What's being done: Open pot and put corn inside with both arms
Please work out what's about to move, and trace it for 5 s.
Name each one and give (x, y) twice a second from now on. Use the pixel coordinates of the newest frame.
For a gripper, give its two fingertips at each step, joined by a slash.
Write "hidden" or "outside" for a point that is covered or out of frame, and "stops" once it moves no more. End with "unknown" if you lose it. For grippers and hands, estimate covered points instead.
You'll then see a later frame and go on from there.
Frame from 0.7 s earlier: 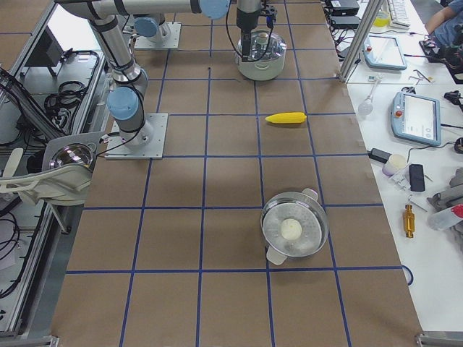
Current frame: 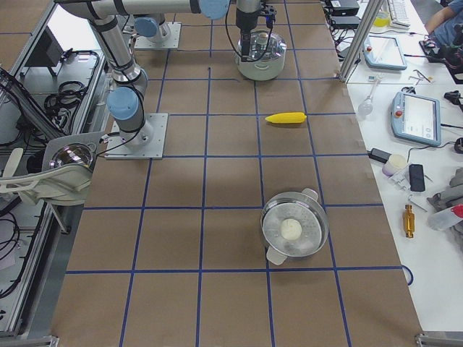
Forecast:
glass pot lid: (262, 45) (262, 45) (262, 45) (262, 45) (262, 45) (262, 45) hidden hidden hidden hidden (263, 6)
right gripper: (245, 60)/(245, 54) (245, 60)/(245, 54) (245, 60)/(245, 54) (245, 60)/(245, 55) (245, 61)/(245, 55) (246, 62)/(246, 56) (258, 78)/(258, 71) (272, 96)/(272, 89) (280, 107)/(279, 100) (283, 114)/(282, 106) (286, 121)/(285, 113)
left gripper: outside outside outside outside outside outside outside (264, 34)/(264, 28) (264, 28)/(264, 23) (264, 16)/(264, 13) (264, 5)/(264, 3)

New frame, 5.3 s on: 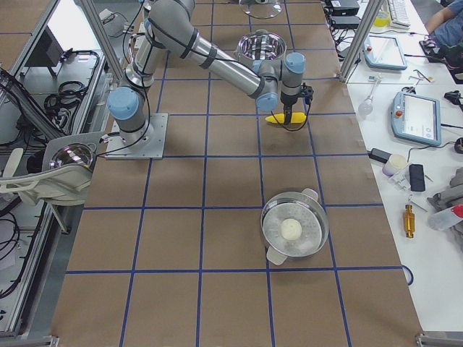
yellow corn cob: (287, 118) (287, 118) (285, 95) (284, 68) (278, 45) (271, 36) (265, 40) (263, 48) (261, 56) stops
glass pot lid: (260, 7) (255, 13) hidden hidden hidden (250, 24) stops
right gripper: (287, 124)/(287, 116) (287, 124)/(287, 116) (285, 102)/(284, 94) (282, 77)/(281, 68) (276, 54)/(276, 46) (270, 44)/(269, 37) (265, 48)/(265, 41) (268, 47)/(267, 39) (270, 45)/(270, 38) (268, 55)/(268, 48) (264, 63)/(264, 56)
left gripper: (261, 3)/(261, 0) (256, 10)/(256, 6) (253, 15)/(253, 11) (251, 19)/(251, 15) (250, 21)/(250, 17) (250, 21)/(250, 17) (250, 21)/(250, 17) outside outside outside outside

